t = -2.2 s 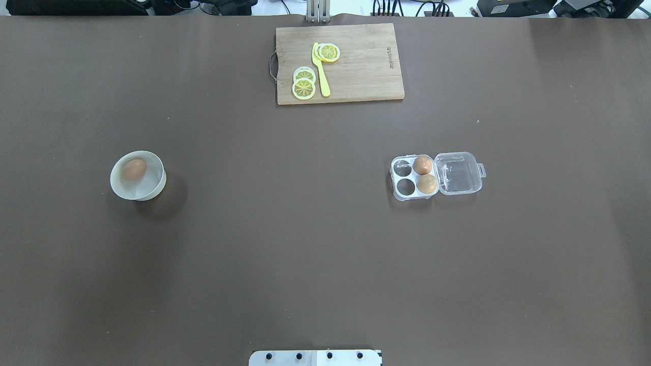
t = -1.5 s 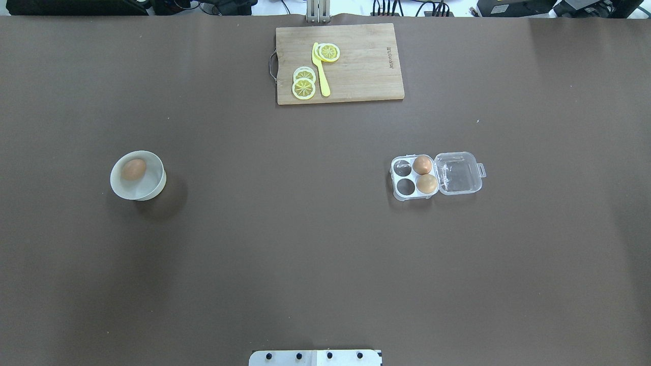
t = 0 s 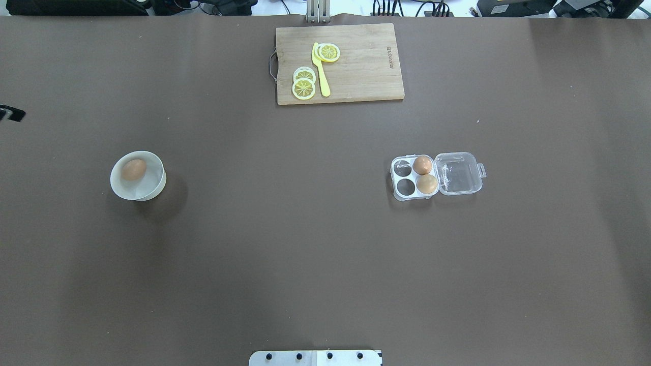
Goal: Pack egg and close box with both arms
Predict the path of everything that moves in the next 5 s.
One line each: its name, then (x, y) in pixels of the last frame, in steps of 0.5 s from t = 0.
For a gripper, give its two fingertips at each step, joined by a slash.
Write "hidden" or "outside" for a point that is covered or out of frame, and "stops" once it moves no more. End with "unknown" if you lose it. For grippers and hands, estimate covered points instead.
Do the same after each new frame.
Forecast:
robot's left gripper: (35, 102)/(56, 127) (105, 137)/(127, 160) (130, 160)/(149, 180) (132, 164)/(148, 181) (132, 164)/(148, 181) (137, 162)/(153, 178) (135, 163)/(150, 180) stops
robot's right gripper: outside (644, 171)/outside (628, 173)/outside stops

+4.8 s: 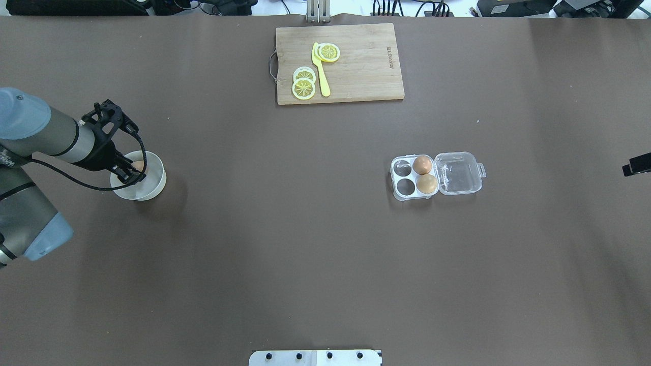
brown egg: (134, 169) (134, 169) (144, 165) (181, 166) (240, 170) (318, 182) (367, 185) (399, 172) (406, 164) (410, 162) (412, 167)
robot's left gripper: (136, 167)/(147, 180) (136, 167)/(147, 179) (144, 164)/(154, 176) (163, 159)/(172, 170) (235, 166)/(241, 177) (319, 175)/(326, 188) (366, 181)/(375, 196) (396, 164)/(407, 180) (403, 157)/(414, 172) (406, 155)/(417, 171) (408, 161)/(418, 177)
robot's right gripper: (627, 172)/outside (626, 172)/outside (626, 172)/outside (626, 172)/outside (626, 172)/outside (625, 171)/outside (625, 172)/outside (620, 167)/outside (615, 162)/outside stops

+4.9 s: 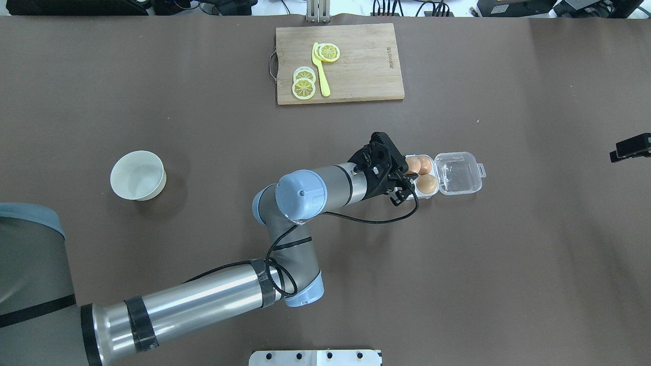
brown egg: (411, 166) (417, 176) (418, 178) (415, 181) (412, 184) hidden (406, 186) stops
robot's left gripper: (407, 160)/(417, 175) (413, 171)/(424, 187) (414, 173)/(425, 188) (414, 172)/(425, 188) (406, 165)/(427, 196) (404, 157)/(427, 185) (403, 168)/(411, 169) (384, 192)/(384, 192) (392, 183)/(392, 183) (389, 177)/(389, 177) (393, 176)/(393, 176)
robot's right gripper: (614, 158)/outside (614, 157)/outside (613, 157)/outside (613, 157)/outside (612, 156)/outside (612, 155)/outside (608, 151)/(650, 152) (600, 149)/(640, 155) (590, 143)/(629, 151) (585, 142)/(623, 151) (571, 143)/(603, 154)

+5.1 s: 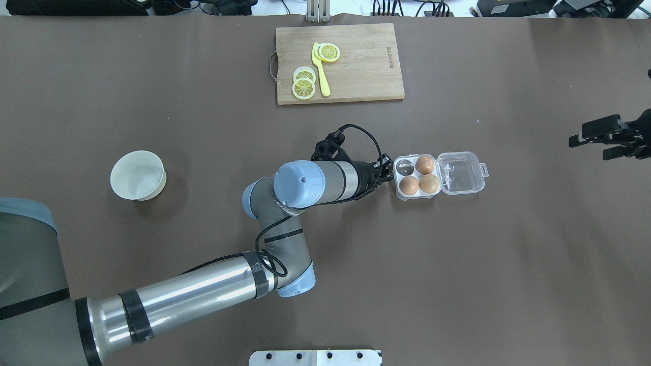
robot's right gripper: (569, 144)/(600, 155) (536, 137)/(561, 151) (518, 142)/(539, 154) (488, 159)/(499, 166) (483, 165)/(488, 168) (485, 168)/(490, 171) (485, 169)/(490, 172) (484, 169)/(487, 171) (485, 169)/(486, 170) (486, 169)/(487, 169) (490, 165)/(490, 165)

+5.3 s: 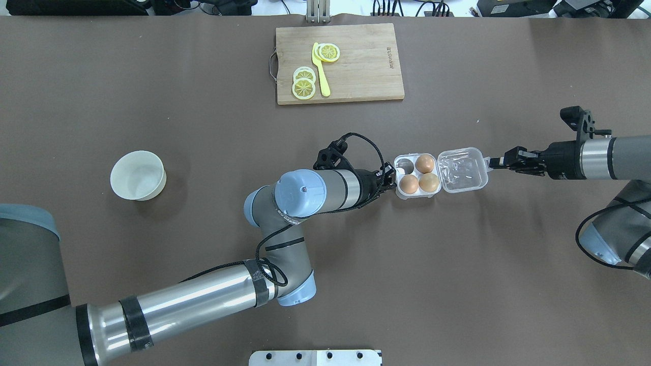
clear plastic egg box: (441, 173) (440, 171) (438, 170) (436, 168) (434, 168) (432, 168) (429, 169) (427, 171) (424, 171) stops
robot's right gripper: (489, 161)/(490, 161) (487, 156)/(487, 157) (479, 151)/(480, 151) (474, 148)/(474, 148) (469, 146)/(469, 146) (458, 143)/(459, 143) (446, 146)/(447, 146) (432, 155)/(432, 155) (413, 158)/(415, 159) (399, 152)/(416, 159) (391, 145)/(422, 159)

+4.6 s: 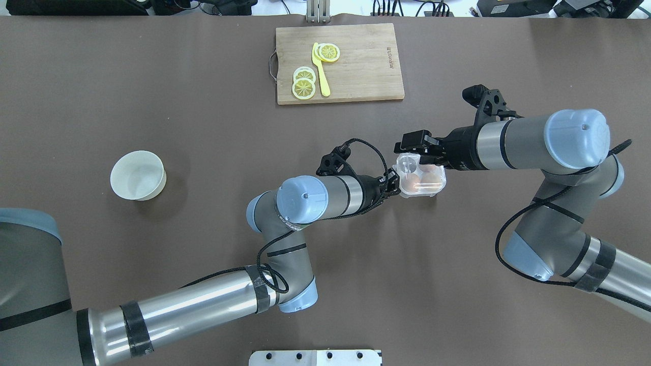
robot's left gripper: (400, 190)/(401, 190) (400, 190)/(400, 189) (384, 184)/(385, 184) (344, 192)/(358, 183) (254, 196)/(297, 192) (124, 163)/(169, 173) outside/(31, 139) outside outside outside outside
robot's right gripper: (396, 149)/(419, 159) (387, 140)/(420, 155) (405, 120)/(445, 140) (457, 102)/(502, 120) (538, 132)/(588, 139) (650, 166)/outside outside outside outside stops

